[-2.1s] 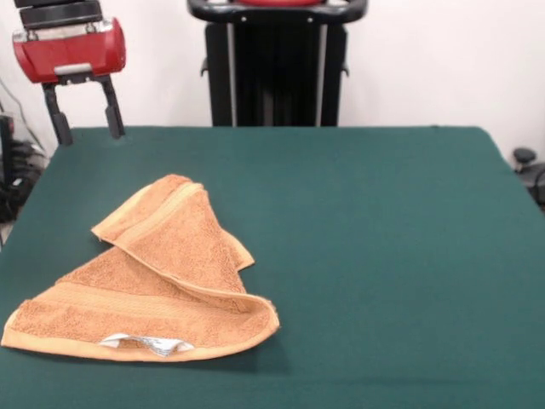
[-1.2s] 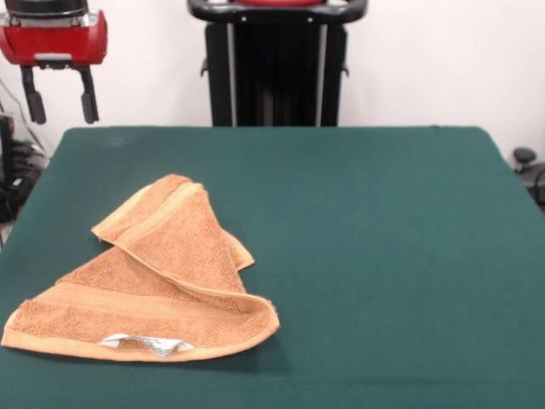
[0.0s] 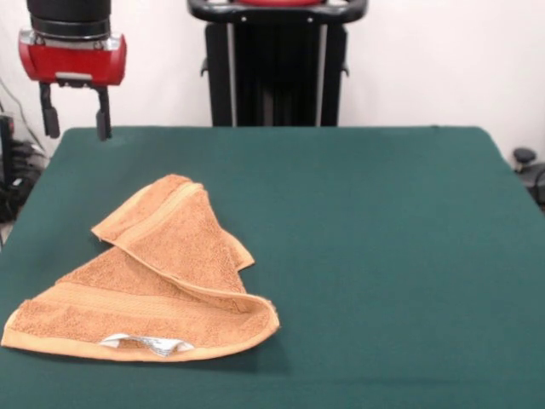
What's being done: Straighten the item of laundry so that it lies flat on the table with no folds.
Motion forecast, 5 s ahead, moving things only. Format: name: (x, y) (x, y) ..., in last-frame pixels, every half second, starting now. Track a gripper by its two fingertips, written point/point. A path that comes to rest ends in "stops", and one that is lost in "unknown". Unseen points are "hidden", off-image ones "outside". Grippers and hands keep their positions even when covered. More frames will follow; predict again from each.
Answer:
gripper: (102, 140)/(64, 138) (113, 163)/(75, 160) (109, 174)/(72, 171) (118, 172)/(81, 167) (136, 173)/(99, 168) (141, 176)/(104, 170) (168, 187)/(133, 181) (210, 204)/(176, 199) (194, 216)/(161, 211) (144, 220)/(114, 213) (151, 227)/(121, 221)

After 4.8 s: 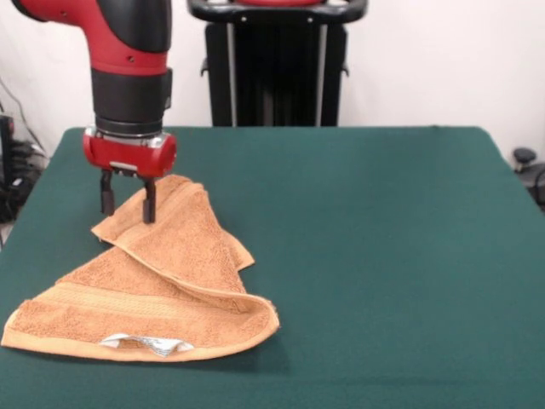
orange towel: (153, 285) (153, 285) (153, 285) (153, 286) (154, 287) (155, 288) (156, 287) (160, 282) (165, 276) (159, 271) (157, 268)
gripper: (144, 222)/(115, 216) (153, 232)/(122, 226) (139, 242)/(108, 239) (140, 250)/(111, 248) (146, 252)/(116, 251) (138, 254)/(137, 254) (138, 253)/(138, 253) (146, 235)/(146, 235) (166, 218)/(166, 218) (161, 213)/(161, 213) (158, 209)/(158, 209)

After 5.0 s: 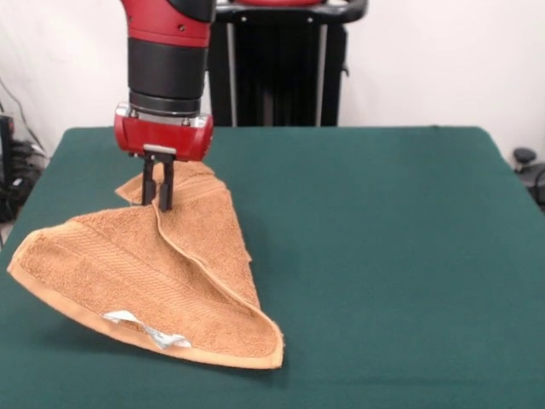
orange towel: (157, 268) (160, 262) (162, 257) (142, 256) (125, 254) (120, 256) (129, 263) (136, 268) stops
gripper: (158, 209)/(158, 209) (164, 205)/(164, 205) (169, 196)/(169, 196) (145, 196)/(145, 196) (126, 193)/(126, 193) (121, 195)/(121, 195) (151, 192)/(149, 191) (218, 178)/(182, 170) (210, 178)/(173, 169) (106, 200)/(71, 188) (49, 225)/(19, 213)

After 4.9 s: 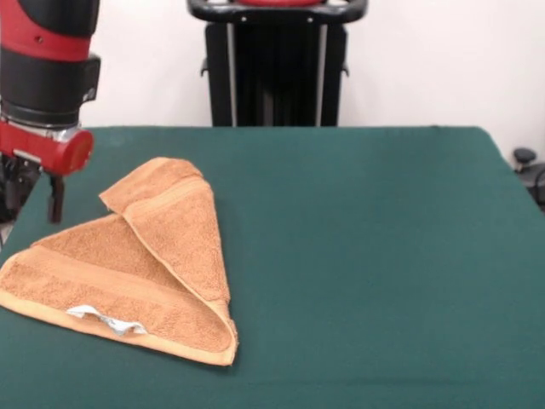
gripper: (48, 221)/(18, 210) (85, 236)/(55, 226) (119, 228)/(90, 220) (108, 202)/(79, 194) (89, 182)/(61, 173) (104, 179)/(77, 170) (125, 177)/(98, 169) (132, 191)/(106, 184) (150, 211)/(124, 204) stops

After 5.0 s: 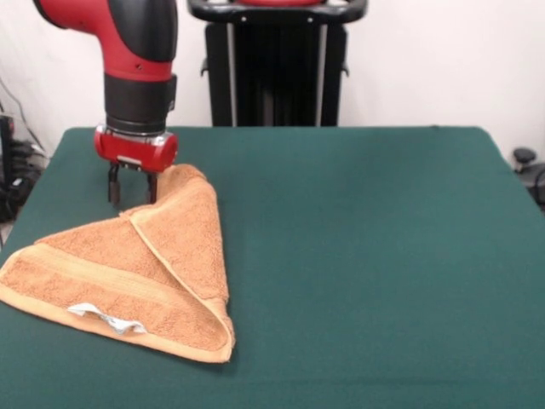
orange towel: (138, 270) (140, 270) (141, 271) (143, 272) (143, 274) (144, 277) (145, 281) stops
gripper: (146, 212)/(121, 206) (151, 207)/(125, 201) (159, 207)/(132, 201) (168, 209)/(141, 204) (169, 212)/(142, 207) (174, 217)/(147, 212) (170, 219)/(170, 219) (171, 220)/(171, 220) (178, 219)/(178, 219) (177, 212)/(177, 212) (154, 209)/(154, 209)

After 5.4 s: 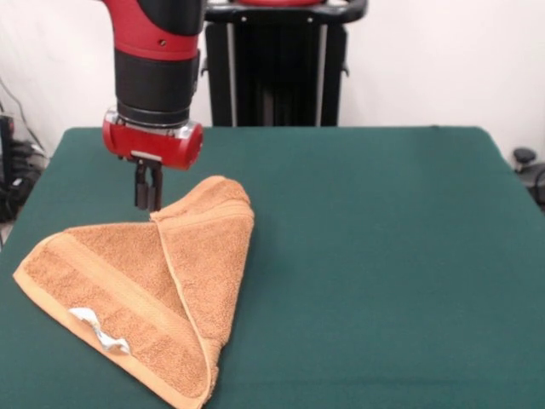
gripper: (148, 210)/(148, 210) (145, 210)/(145, 210) (146, 210)/(146, 210) (145, 211)/(145, 211) (145, 213)/(145, 213) (168, 227)/(137, 219) (169, 227)/(138, 220) (173, 238)/(143, 231) (176, 253)/(146, 246) (163, 251)/(163, 251) (167, 256)/(137, 248)

